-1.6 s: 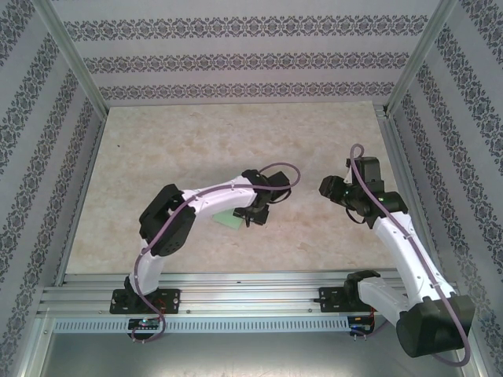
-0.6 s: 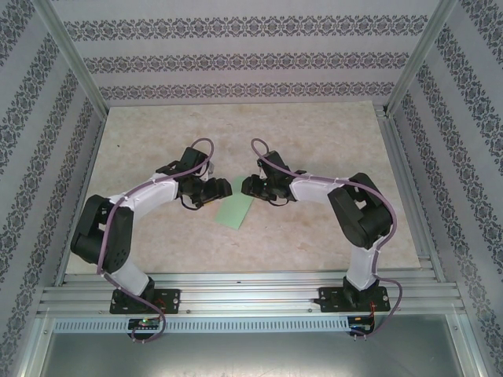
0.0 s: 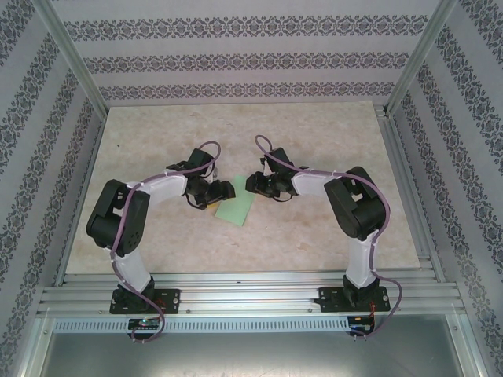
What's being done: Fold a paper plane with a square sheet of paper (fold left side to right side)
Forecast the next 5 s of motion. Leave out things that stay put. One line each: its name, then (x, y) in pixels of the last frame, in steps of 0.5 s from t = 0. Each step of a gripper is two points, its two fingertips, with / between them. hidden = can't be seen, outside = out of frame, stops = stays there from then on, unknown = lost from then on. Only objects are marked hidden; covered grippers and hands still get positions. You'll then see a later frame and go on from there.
robot's left gripper: (216, 205)/(232, 198) (224, 199)/(236, 193) (229, 194)/(236, 191) (226, 193)/(235, 189) (223, 196)/(231, 193) (226, 199)/(226, 199) (227, 205)/(227, 205) (227, 206)/(228, 205) (217, 204)/(227, 198) (235, 189)/(241, 186) (240, 195)/(244, 193)
robot's right gripper: (247, 189)/(254, 191) (246, 189)/(253, 191) (245, 189)/(253, 191) (245, 189)/(253, 191) (245, 189)/(253, 191) (245, 187)/(256, 188) (231, 232)/(245, 219) (224, 227)/(232, 217) (231, 221)/(231, 221) (235, 224)/(235, 224) (240, 219)/(240, 219)

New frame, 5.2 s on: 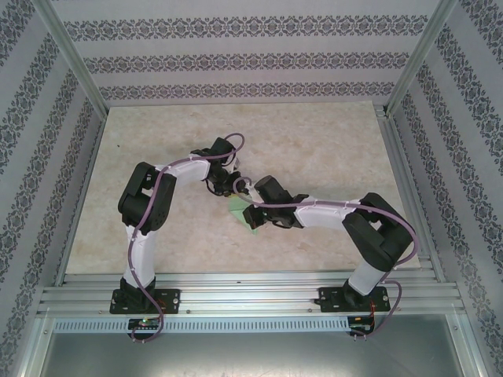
robot's left gripper: (240, 195)/(244, 194) (240, 195)/(244, 194) (240, 195)/(244, 194) (240, 195)/(244, 194) (240, 195)/(244, 194) (240, 195)/(245, 193) (231, 177)/(237, 175) (235, 206)/(238, 205) (240, 214)/(243, 213) (237, 217)/(240, 216) (237, 218)/(240, 217)

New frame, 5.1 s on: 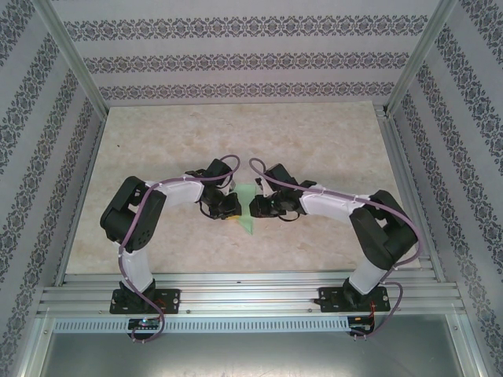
robot's left gripper: (237, 218)/(240, 217) (237, 218)/(240, 217) (237, 218)/(239, 217) (238, 216)/(242, 215) (239, 209)/(243, 209) (245, 223)/(247, 223) (245, 223)/(246, 223) (243, 223)/(244, 222) (237, 211)/(239, 211) (228, 202)/(230, 202) (227, 193)/(230, 192)
robot's right gripper: (251, 213)/(255, 213) (244, 231)/(247, 231) (245, 234)/(248, 234) (249, 234)/(250, 234) stops

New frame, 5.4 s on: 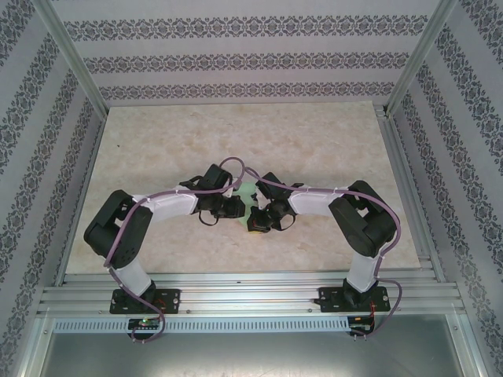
robot's left gripper: (241, 214)/(244, 214) (238, 215)/(241, 215) (235, 213)/(238, 213) (217, 201)/(221, 201) (230, 204)/(233, 204) (232, 211)/(235, 211) stops
robot's right gripper: (250, 232)/(250, 232) (250, 232)/(250, 232) (250, 232)/(250, 232) (250, 232)/(250, 232) (250, 232)/(250, 232) (252, 230)/(252, 230) (245, 224)/(245, 224) (240, 220)/(240, 220) (249, 222)/(249, 222) (245, 214)/(245, 214) (246, 218)/(246, 218)

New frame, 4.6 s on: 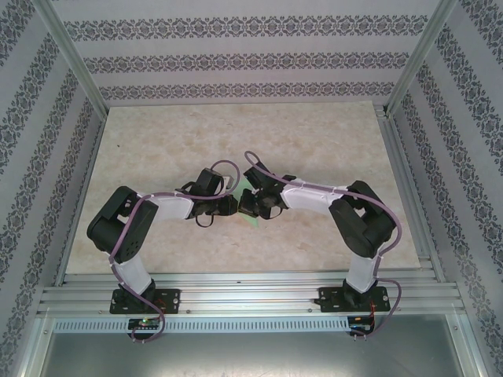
robot's left gripper: (233, 208)/(236, 208) (233, 208)/(236, 208) (233, 208)/(236, 208) (230, 193)/(241, 193) (216, 193)/(231, 188) (221, 200)/(235, 193) (223, 203)/(236, 196) (230, 199)/(236, 196) (234, 198)/(235, 197) stops
robot's right gripper: (242, 213)/(242, 213) (249, 220)/(249, 220) (260, 228)/(260, 228) (258, 212)/(262, 213) (246, 200)/(254, 200) (250, 202)/(251, 202) (253, 202)/(253, 202) (253, 202)/(253, 202) (250, 202)/(260, 199) (243, 219)/(251, 213) (248, 215)/(249, 214)

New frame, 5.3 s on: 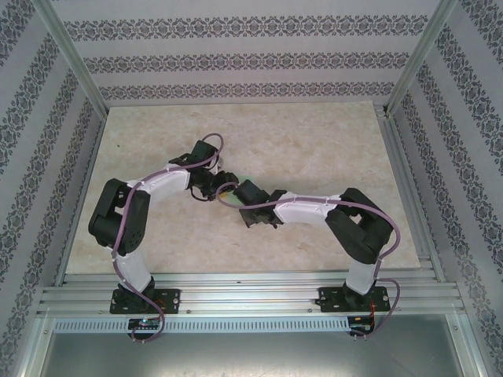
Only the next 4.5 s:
robot's left gripper: (226, 196)/(238, 190) (229, 191)/(239, 186) (242, 204)/(246, 201) (243, 205)/(249, 202) (244, 204)/(249, 201) (244, 204)/(249, 201) (241, 204)/(248, 201) (239, 200)/(248, 197) stops

